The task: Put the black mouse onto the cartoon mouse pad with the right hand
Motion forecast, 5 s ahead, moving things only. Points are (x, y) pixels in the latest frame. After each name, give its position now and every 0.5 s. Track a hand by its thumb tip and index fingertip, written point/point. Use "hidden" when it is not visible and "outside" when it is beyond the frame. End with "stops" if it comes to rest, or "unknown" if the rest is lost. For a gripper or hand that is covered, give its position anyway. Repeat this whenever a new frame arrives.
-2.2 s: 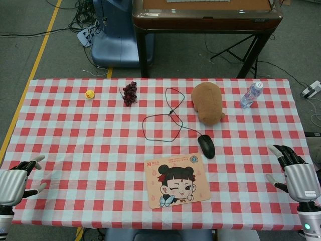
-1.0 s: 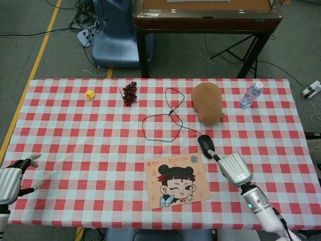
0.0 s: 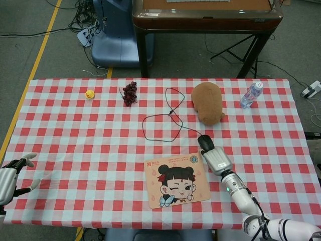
black wired mouse: (207, 146) (209, 145) (215, 142) (219, 140) stops
right robot hand: (206, 162)/(201, 151) (212, 162)/(207, 150) (224, 160)/(217, 148) (232, 156)/(226, 142) (233, 148)/(228, 134) (228, 151)/(225, 134) (225, 157)/(226, 133) (224, 151)/(227, 132) (222, 148)/(227, 132) (221, 148)/(225, 132) (219, 147)/(224, 132)

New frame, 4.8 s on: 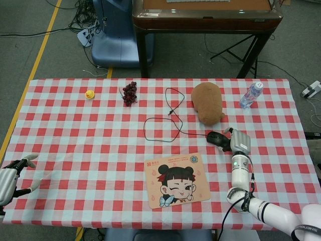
black wired mouse: (219, 140) (219, 140) (219, 140) (217, 141) (216, 143) (209, 153) (199, 163) (190, 170) (184, 173) stops
right robot hand: (219, 148)/(224, 132) (218, 147)/(223, 132) (218, 147)/(222, 133) (216, 149)/(223, 135) (215, 152)/(221, 137) (210, 162)/(214, 145) (202, 172)/(201, 154) (196, 178)/(190, 160) (193, 182)/(185, 163) stops

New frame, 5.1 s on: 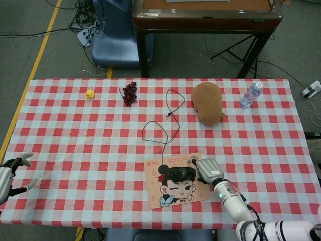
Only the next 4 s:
black wired mouse: (183, 174) (183, 174) (183, 176) (179, 181) (175, 187) (170, 190) (166, 193) stops
right robot hand: (195, 180)/(188, 162) (197, 182)/(190, 165) (199, 185)/(191, 170) (198, 192)/(189, 177) (195, 198)/(185, 185) (192, 202)/(181, 192) (187, 208)/(175, 198) (190, 204)/(177, 194) (212, 190)/(202, 176)

